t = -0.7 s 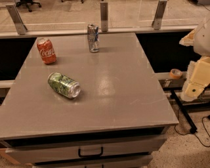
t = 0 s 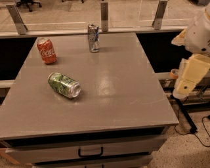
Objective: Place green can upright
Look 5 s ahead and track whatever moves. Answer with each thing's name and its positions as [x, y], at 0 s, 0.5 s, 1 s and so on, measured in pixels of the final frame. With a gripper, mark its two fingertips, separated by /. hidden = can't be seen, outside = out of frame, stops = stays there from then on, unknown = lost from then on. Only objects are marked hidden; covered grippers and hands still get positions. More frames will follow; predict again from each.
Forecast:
green can: [64, 85] [64, 85] [64, 85] [64, 85] [64, 85] [64, 85] [64, 85] [64, 85] [64, 85] [65, 80] [64, 72]
robot gripper: [178, 96]/[173, 42] [141, 96]/[147, 48] [104, 97]/[120, 53] [98, 96]/[114, 53] [86, 95]/[105, 56] [71, 96]/[94, 60] [55, 96]/[83, 65] [51, 96]/[75, 69] [55, 93]/[68, 76] [56, 86]/[66, 71] [54, 77]/[64, 64]

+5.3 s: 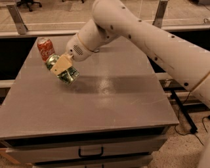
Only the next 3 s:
green can: [62, 69] [81, 61] [95, 58] [103, 60] [110, 65] [113, 68] [116, 70]
robot gripper: [53, 73]/[62, 60] [73, 64]/[79, 52] [89, 62]/[93, 49] [97, 64]/[100, 51] [105, 67]/[108, 55] [109, 73]/[112, 56] [114, 82]/[117, 52]

